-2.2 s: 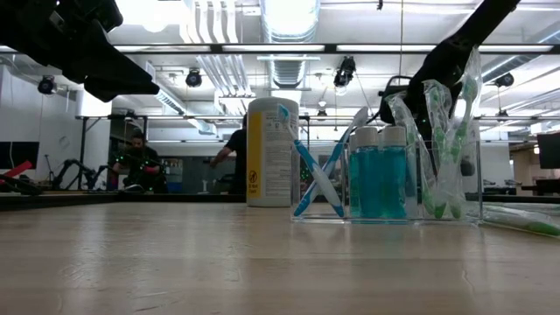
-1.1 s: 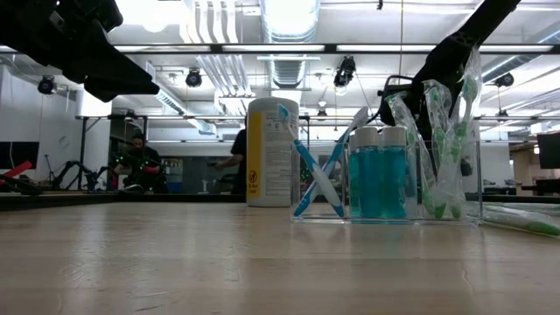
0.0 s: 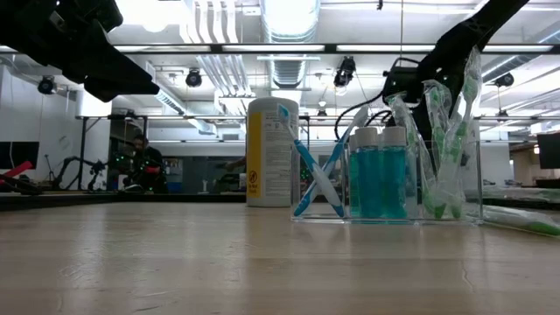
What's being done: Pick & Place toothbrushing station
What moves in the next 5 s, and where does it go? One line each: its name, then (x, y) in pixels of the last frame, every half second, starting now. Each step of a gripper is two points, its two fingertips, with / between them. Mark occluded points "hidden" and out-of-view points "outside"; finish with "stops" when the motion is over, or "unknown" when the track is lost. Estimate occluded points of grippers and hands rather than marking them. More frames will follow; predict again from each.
wrapped green toothbrush: (499, 192) (467, 151) (444, 96) (433, 42) (450, 29) (476, 17) (514, 4) (467, 29) (447, 43) (440, 85) (445, 97)
robot's right gripper: (416, 187)/(416, 187) (402, 132)/(402, 132) (400, 51)/(400, 51) outside outside outside outside outside outside outside (426, 35)/(426, 35)

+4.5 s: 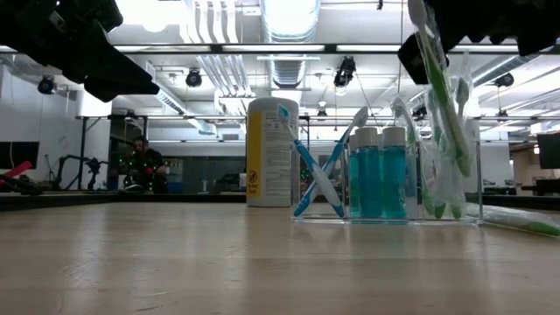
wrapped green toothbrush: (440, 85) (445, 97) (450, 108) (453, 115) (455, 120) stops
clear acrylic organizer with toiletries: (387, 182) (392, 182) (398, 183) stops
robot's right gripper: outside (426, 35)/(426, 35) (431, 39)/(431, 39) (431, 34)/(429, 39) (430, 16)/(419, 37) (388, 1)/(381, 21) (418, 0)/(416, 16) (459, 28)/(464, 43) (512, 50)/(521, 63) outside outside

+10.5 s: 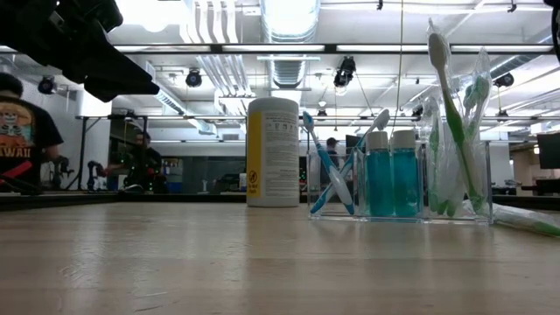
wrapped green toothbrush: hidden hidden hidden hidden hidden hidden hidden hidden hidden (541, 12) (474, 30)
robot's left gripper: (157, 84)/(150, 73) (157, 84)/(150, 73) (157, 84)/(150, 73) (157, 84)/(150, 73) (157, 83)/(150, 73) (158, 83)/(152, 72) (173, 43)/(174, 21) (175, 37)/(174, 13) (173, 42)/(172, 13) (214, 32)/outside outside

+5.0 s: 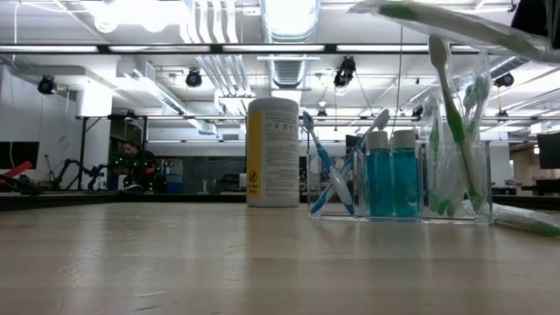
wrapped green toothbrush: (474, 30) (464, 37) (435, 37) (407, 38) (389, 38) (384, 37) (381, 32) (380, 23) (379, 14) stops
robot's left gripper: outside (309, 45)/(311, 12) (342, 18)/outside (330, 31)/outside (306, 58)/(309, 24) (301, 50)/(304, 9) (302, 48)/(306, 5) (302, 45)/(307, 5) (304, 31)/(304, 24) stops
robot's right gripper: outside (542, 45)/(542, 45) (506, 65)/(506, 65) (491, 53)/(491, 53) (472, 37)/(472, 37) (449, 2)/(449, 2) (467, 26)/(467, 26) (458, 9)/(457, 9) (459, 10)/(459, 10) (463, 8)/(463, 8) (464, 8)/(464, 8)

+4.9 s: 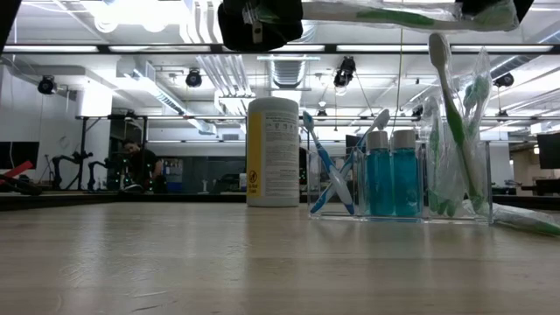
wrapped green toothbrush: (382, 12) (382, 10) (381, 10) (387, 8) (392, 4) (394, 1) (394, 0) hidden hidden hidden hidden
robot's left gripper: (304, 30)/(305, 23) (306, 30)/(307, 19) (307, 31)/(309, 17) (313, 25)/(314, 16) (312, 20)/(312, 12) (318, 15)/(318, 4) (316, 15)/(317, 2) (335, 6)/outside outside outside outside
robot's right gripper: (465, 8)/(465, 8) (464, 8)/(464, 8) (463, 8)/(463, 8) (464, 6)/(464, 7) (463, 6)/(463, 7) outside/(462, 14) outside outside outside outside outside

